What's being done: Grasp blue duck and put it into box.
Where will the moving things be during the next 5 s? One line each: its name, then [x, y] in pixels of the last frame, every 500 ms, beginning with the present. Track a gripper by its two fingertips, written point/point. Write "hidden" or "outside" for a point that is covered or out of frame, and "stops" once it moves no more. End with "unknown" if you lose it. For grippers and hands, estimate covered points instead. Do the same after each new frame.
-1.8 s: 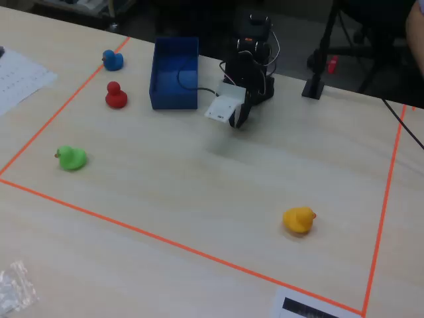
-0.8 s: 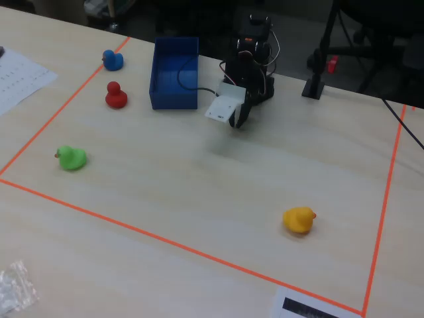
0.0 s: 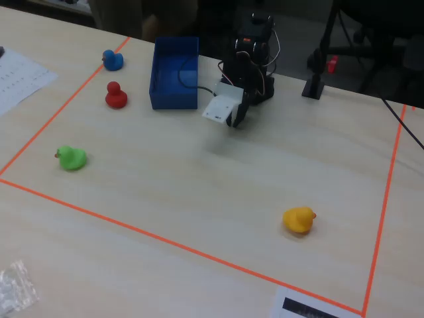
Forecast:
blue rubber duck: [113, 61] [113, 61] [113, 61] [113, 61] [113, 61] [113, 61] [113, 61] [113, 61] [112, 61] [111, 60] [107, 48]
black robot gripper: [229, 127]/[234, 127] [176, 77]/[192, 87] [118, 26]/[121, 32] [86, 6]/[82, 11] [72, 8]/[66, 13] [78, 19]/[72, 27] [97, 32]/[88, 47] [103, 39]/[94, 55] [106, 46]/[99, 61] [109, 53]/[105, 66] [107, 46]/[104, 57]

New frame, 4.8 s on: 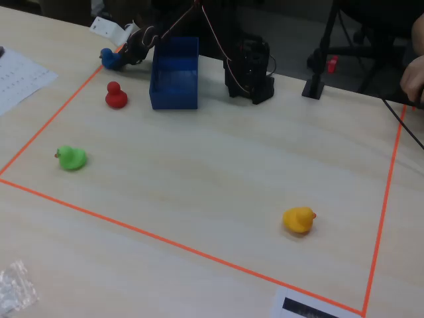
blue rubber duck: [111, 60] [100, 31] [98, 8] [127, 11] [156, 14] [178, 23] [180, 43] [176, 55] [179, 64] [179, 68] [180, 70]
black robot gripper: [111, 58]/[108, 69] [101, 29]/[97, 39] [98, 6]/[94, 15] [126, 11]/[123, 20] [155, 16]/[153, 24] [177, 27]/[175, 35] [180, 48]/[179, 56] [176, 58]/[175, 66] [180, 66]/[180, 75] [180, 67]/[179, 79] [174, 50]/[173, 62]

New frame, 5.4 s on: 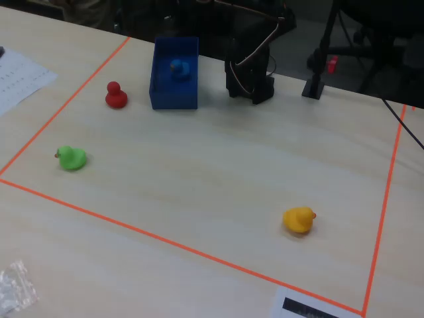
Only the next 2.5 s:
black robot gripper: [164, 19]/[164, 30] [186, 57]/[189, 64] [209, 94]/[214, 97] [226, 132]/[231, 132] [232, 128]/[237, 130] [233, 127]/[238, 129]

